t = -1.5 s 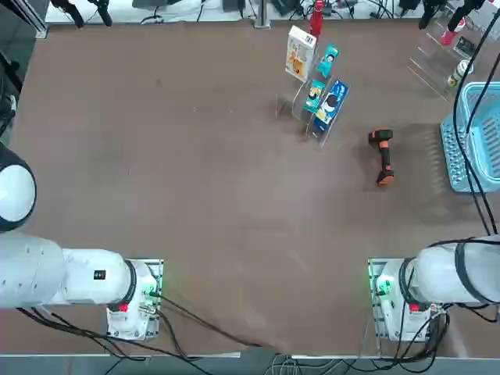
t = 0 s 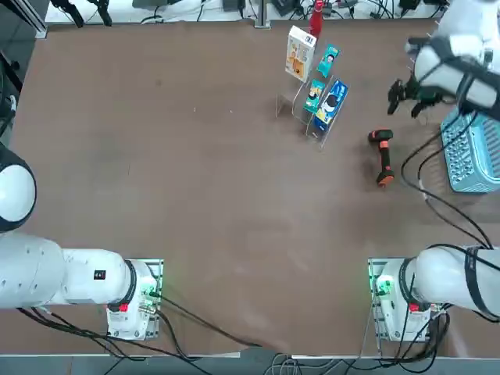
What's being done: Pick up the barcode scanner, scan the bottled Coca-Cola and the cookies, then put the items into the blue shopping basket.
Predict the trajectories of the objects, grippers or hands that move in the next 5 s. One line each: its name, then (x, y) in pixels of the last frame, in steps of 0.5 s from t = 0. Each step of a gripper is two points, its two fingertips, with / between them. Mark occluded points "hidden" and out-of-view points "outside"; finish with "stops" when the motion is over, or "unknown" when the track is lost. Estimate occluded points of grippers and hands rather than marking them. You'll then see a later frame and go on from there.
black and orange barcode scanner: (383, 155) (383, 155) (383, 155) (383, 155) (385, 154) (387, 146) (389, 117) (377, 73) (363, 59) (353, 61) (346, 64)
right gripper: (390, 113)/(414, 116) (384, 131)/(407, 134) (378, 149)/(399, 151) (377, 157)/(397, 158) (380, 157)/(392, 158) (382, 149)/(392, 150) (384, 120)/(393, 121) (372, 76)/(380, 79) (359, 57)/(366, 63) (349, 57)/(355, 64) (343, 61)/(348, 68)

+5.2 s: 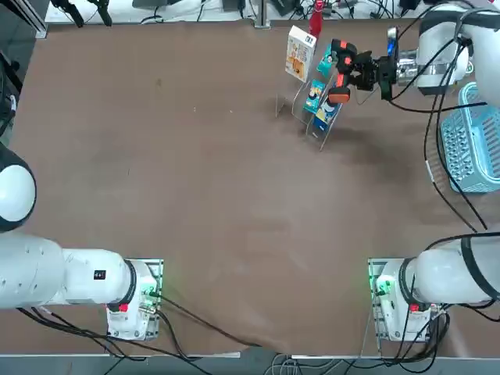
black and orange barcode scanner: (341, 70) (340, 72) (338, 69) (335, 70) (334, 72) (334, 73) (334, 78) (330, 98) (330, 97) (341, 97) (353, 101)
right gripper: (339, 67)/(344, 73) (337, 70)/(342, 76) (336, 66)/(341, 73) (333, 68)/(338, 74) (331, 69)/(336, 76) (332, 71)/(337, 77) (333, 75)/(337, 81) (328, 95)/(332, 102) (328, 94)/(332, 100) (338, 94)/(344, 100) (349, 98)/(356, 104)

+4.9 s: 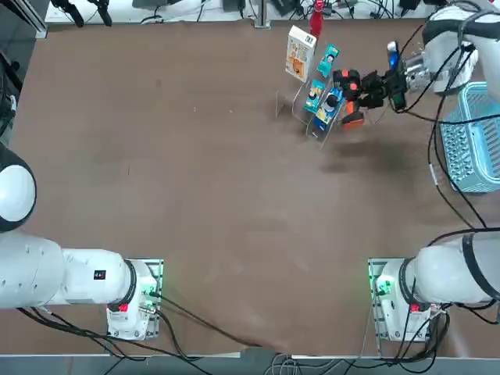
black and orange barcode scanner: (350, 98) (363, 110) (373, 119) (379, 125) (382, 133) (381, 140) (380, 148) stops
right gripper: (346, 95)/(352, 101) (357, 108)/(365, 112) (367, 118)/(377, 121) (373, 125)/(384, 127) (376, 134)/(387, 135) (375, 142)/(387, 143) (374, 150)/(387, 151) (374, 139)/(390, 140) (375, 128)/(394, 129) (375, 106)/(398, 106) (372, 52)/(398, 52)

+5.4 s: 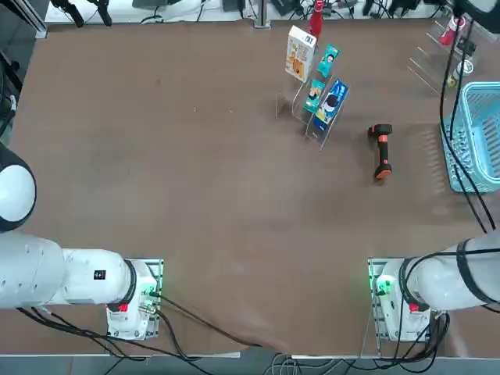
red Coca-Cola bottle: (316, 22) (316, 22) (316, 22) (316, 22) (316, 22) (316, 22) (316, 22) (316, 22) (329, 28) (364, 23) (411, 41)
right gripper: (365, 15)/(392, 14) (343, 11)/(368, 11) (320, 7)/(345, 8) (310, 5)/(332, 7) (311, 6)/(330, 7) (313, 6)/(327, 8) (314, 5)/(324, 7) (315, 5)/(324, 6) (328, 7)/(338, 9) (366, 0)/(376, 2) (414, 12)/(424, 16)

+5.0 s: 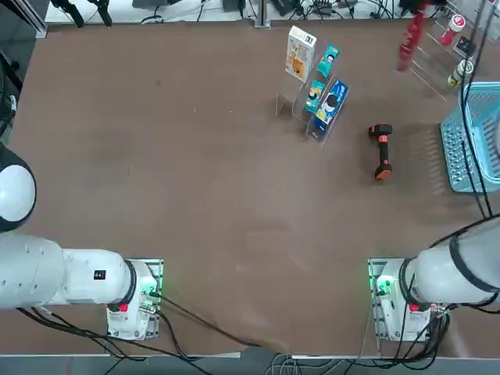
red Coca-Cola bottle: (411, 41) (472, 80) (480, 104) (488, 127) (492, 139) (492, 139) (492, 140) (492, 140) (492, 140) hidden hidden
right gripper: (414, 12)/(424, 16) (477, 56)/(487, 60) outside outside outside outside outside (480, 61)/(493, 63) (431, 30)/(454, 17) (369, 40)/(390, 26) (306, 51)/(326, 35)

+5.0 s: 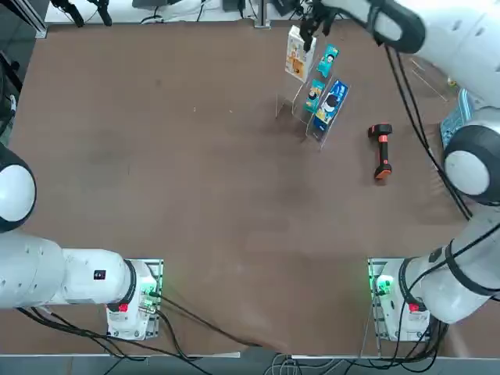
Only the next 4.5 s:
white and orange cookie box: (300, 53) (300, 53) (300, 53) (301, 53) (312, 48) (332, 40) (408, 33) (480, 64) (497, 102) (495, 131)
right gripper: (306, 51)/(326, 35) (301, 50)/(316, 33) (298, 49)/(311, 32) (298, 48)/(309, 33) (309, 40)/(319, 26) (330, 27)/(341, 13) (412, 12)/(423, 2) outside outside outside

